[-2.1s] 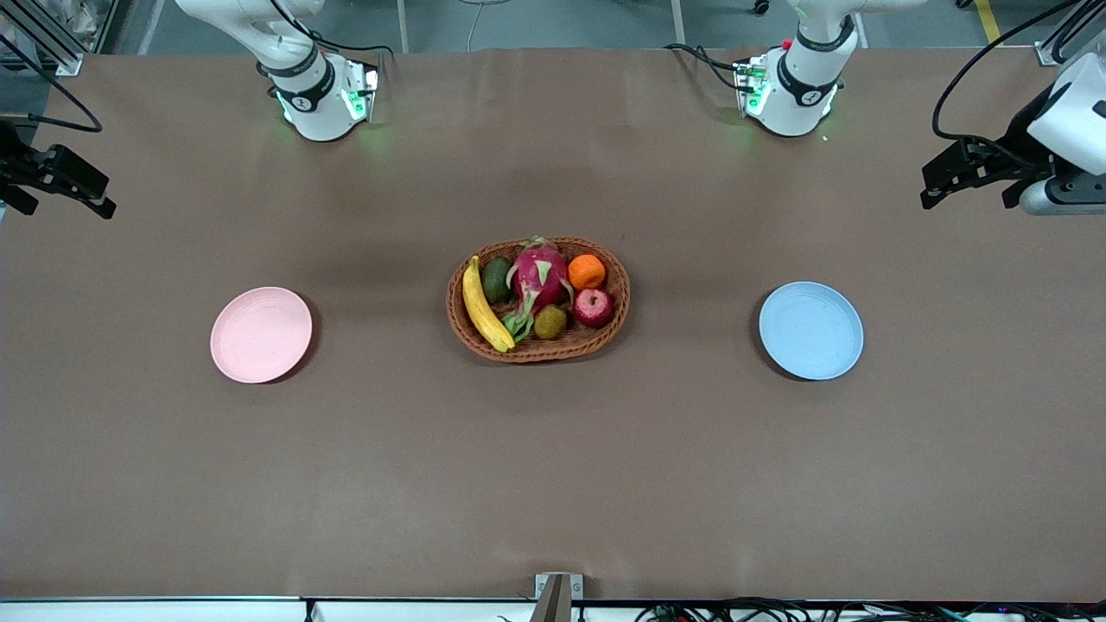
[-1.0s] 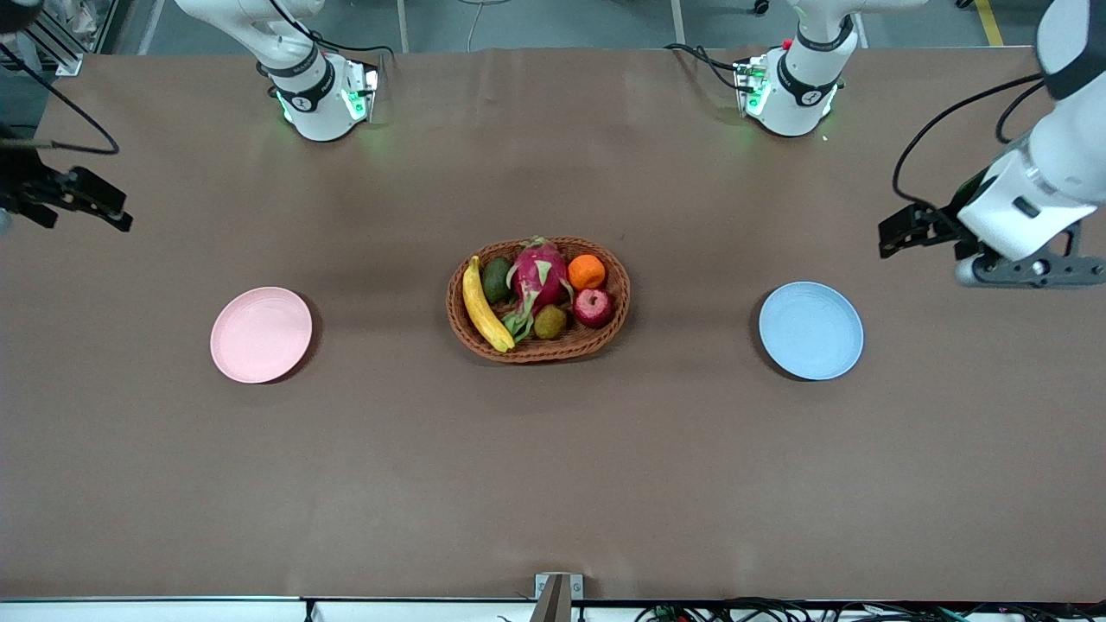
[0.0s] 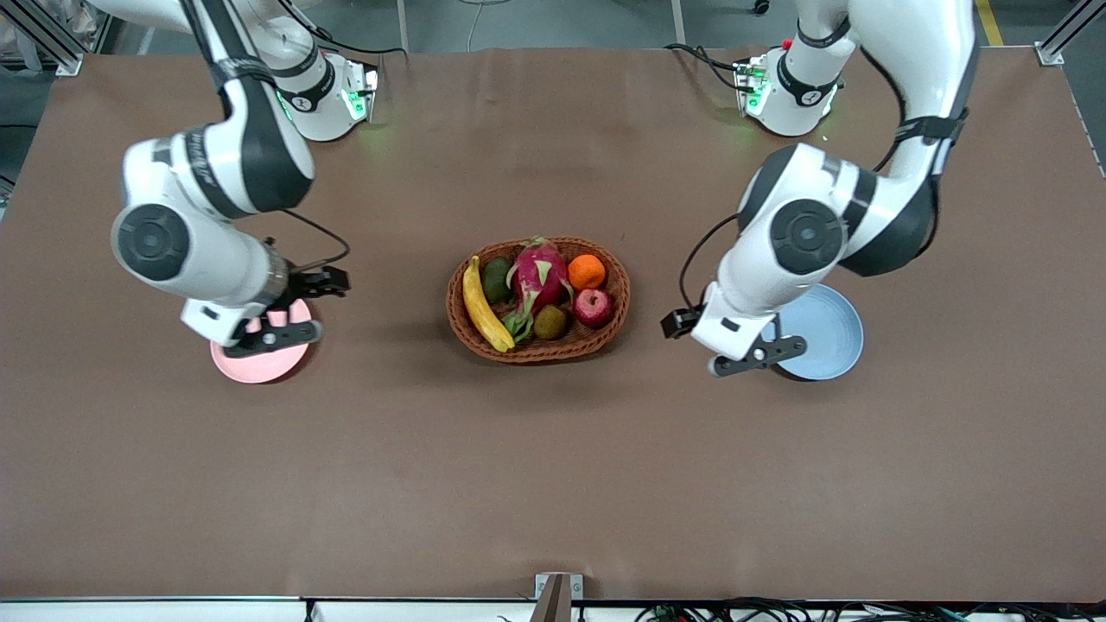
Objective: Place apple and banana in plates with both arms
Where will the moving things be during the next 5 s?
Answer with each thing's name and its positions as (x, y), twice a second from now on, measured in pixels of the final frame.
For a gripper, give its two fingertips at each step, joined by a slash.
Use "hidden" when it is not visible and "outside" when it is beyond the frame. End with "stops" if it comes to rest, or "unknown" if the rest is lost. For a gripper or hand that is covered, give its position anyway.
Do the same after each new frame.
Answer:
red apple: (593, 308) (593, 308) (593, 308) hidden hidden hidden hidden (759, 330) (803, 330) (810, 324) (814, 321)
robot's left gripper: (676, 332)/(728, 318) (614, 334)/(658, 312) (581, 328)/(619, 301) (570, 320)/(605, 293) (576, 317)/(602, 296) (578, 315)/(605, 294) (640, 316)/(669, 292) (760, 353)/(789, 330) (796, 345)/(825, 325) (799, 334)/(828, 316) (803, 337)/(843, 313)
robot's right gripper: (285, 304)/(339, 291) (381, 294)/(426, 276) (435, 283)/(471, 266) (443, 279)/(474, 264) (453, 273)/(484, 258) (462, 267)/(487, 254) stops

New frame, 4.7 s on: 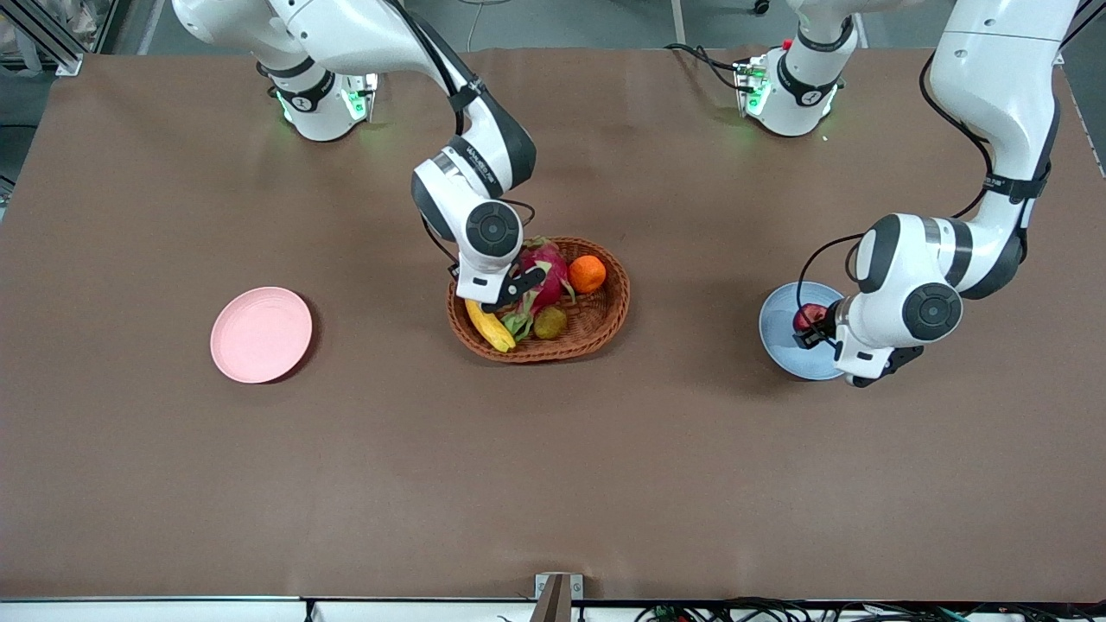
yellow banana: (482, 308) (482, 308) (482, 308) (483, 309) (485, 310) (472, 321) (381, 350) (278, 371) (242, 357) (249, 346) (251, 341)
robot's left gripper: (803, 333)/(832, 316) (806, 339)/(845, 315) (834, 341)/(880, 314) (895, 290)/(960, 269) (915, 249)/(988, 241) (906, 228)/(978, 221) (902, 214)/(975, 208) (908, 212)/(981, 210) (915, 212)/(989, 212) (918, 212)/(993, 212) (925, 212)/(1000, 212)
robot's right gripper: (472, 266)/(492, 253) (464, 273)/(483, 259) (468, 272)/(486, 259) (470, 271)/(474, 268) (472, 272)/(476, 269) (470, 276)/(474, 274) (398, 283)/(404, 281) (267, 325)/(273, 325) (244, 306)/(250, 305) (250, 295)/(255, 294) (251, 294)/(259, 292)

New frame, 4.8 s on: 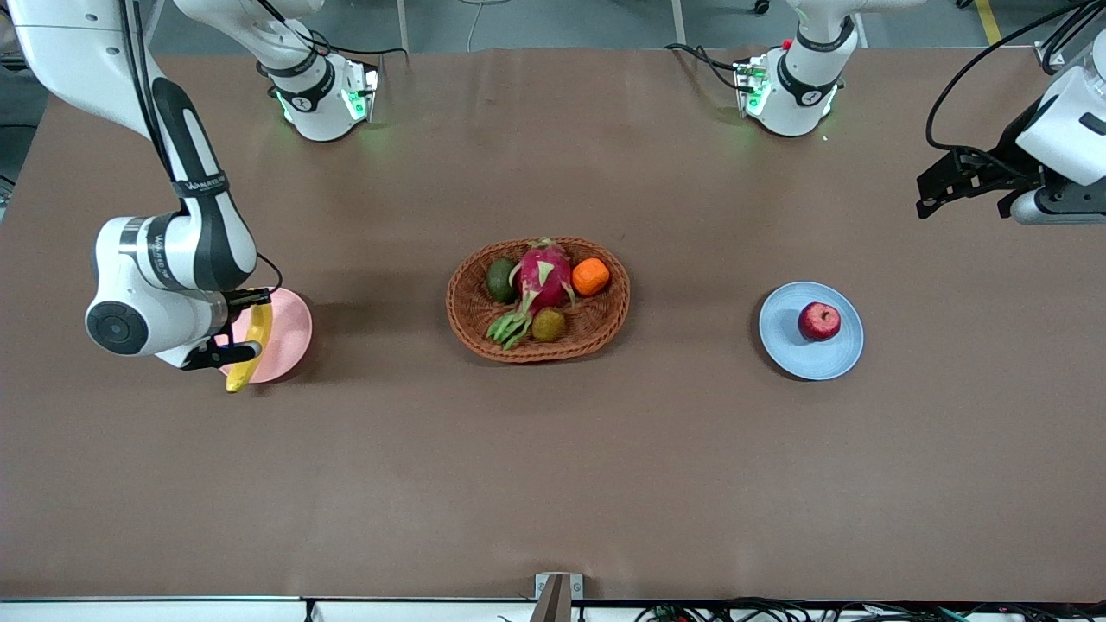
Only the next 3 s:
robot's right gripper: (251, 295)/(256, 294) (212, 302)/(241, 299) (104, 301)/(169, 302) (33, 300)/(108, 304) outside/(74, 279) (11, 260)/(85, 266) (29, 249)/(101, 253)

